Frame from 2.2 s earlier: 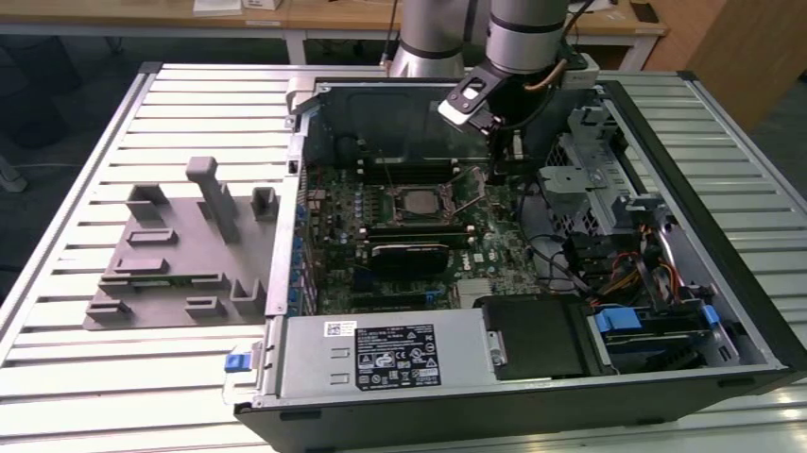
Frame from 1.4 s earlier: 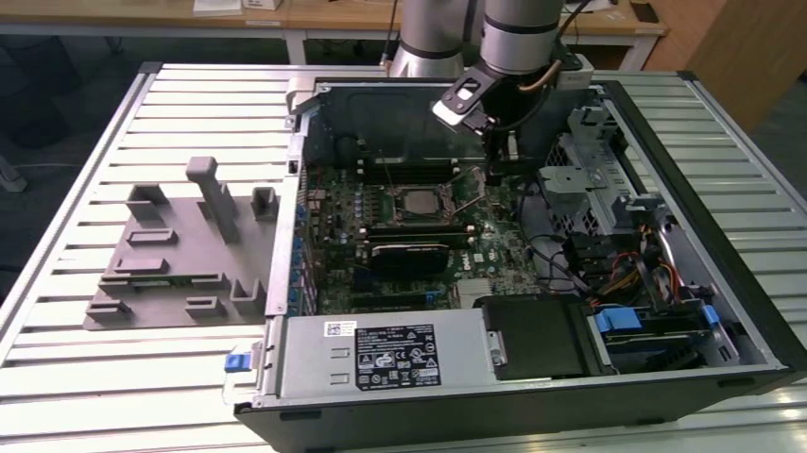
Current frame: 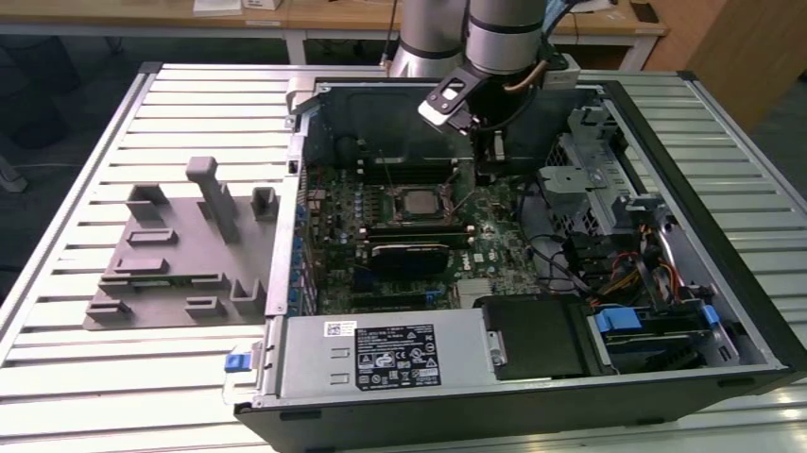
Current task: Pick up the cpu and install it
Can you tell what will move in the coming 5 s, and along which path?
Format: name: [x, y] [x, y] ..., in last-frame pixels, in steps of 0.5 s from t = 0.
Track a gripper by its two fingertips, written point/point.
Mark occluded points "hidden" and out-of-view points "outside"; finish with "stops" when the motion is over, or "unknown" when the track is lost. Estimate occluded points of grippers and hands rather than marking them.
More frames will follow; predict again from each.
metal CPU socket load plate: [459, 187] [457, 187] [454, 186] [452, 185] [449, 184] [447, 184] [442, 186] [427, 197] [421, 202] stops
gripper: [478, 188]/[478, 188] [473, 188]/[473, 188] [469, 189]/[468, 188] [465, 189]/[465, 188] [461, 189]/[461, 188] [458, 189]/[458, 188] [455, 189]/[455, 188] [451, 189]/[451, 188] [449, 189]/[448, 189] [444, 189]/[444, 189] [441, 190]/[441, 190]

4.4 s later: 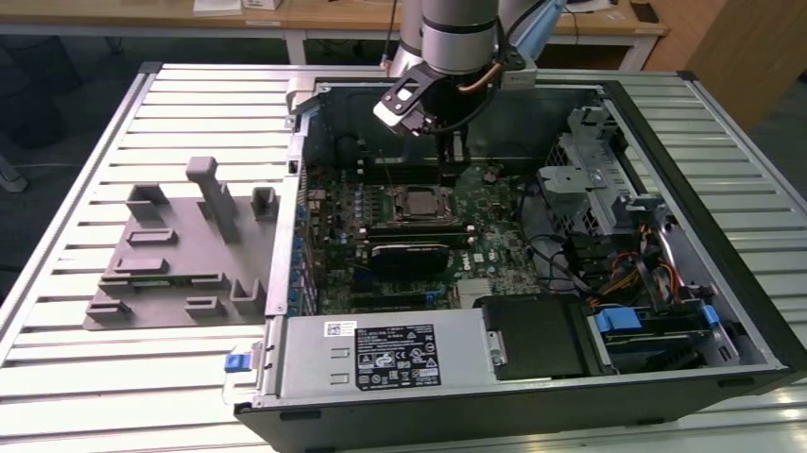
gripper: [445, 189]/[445, 189] [441, 190]/[441, 190] [437, 192]/[437, 192] [432, 195]/[432, 194] stops

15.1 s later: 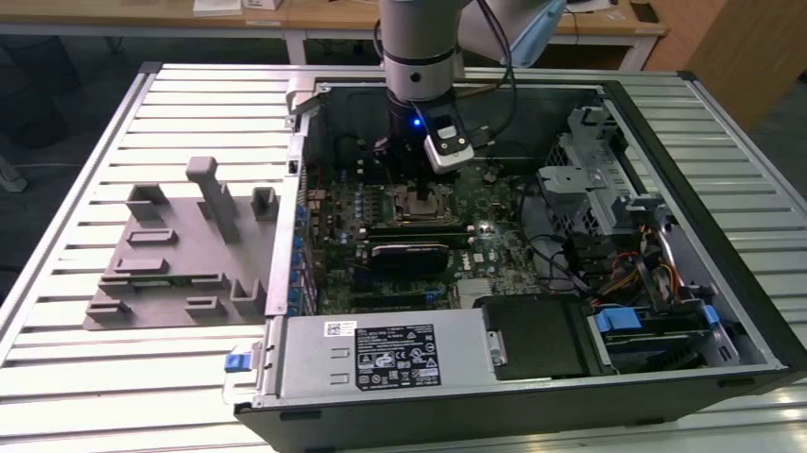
gripper: [422, 200]/[421, 200] [422, 200]/[421, 200] [422, 198]/[422, 198] [421, 198]/[421, 198] [417, 200]/[417, 200] [416, 201]/[416, 201] [414, 202]/[414, 202] [410, 203]/[410, 203] [406, 204]/[406, 204] stops

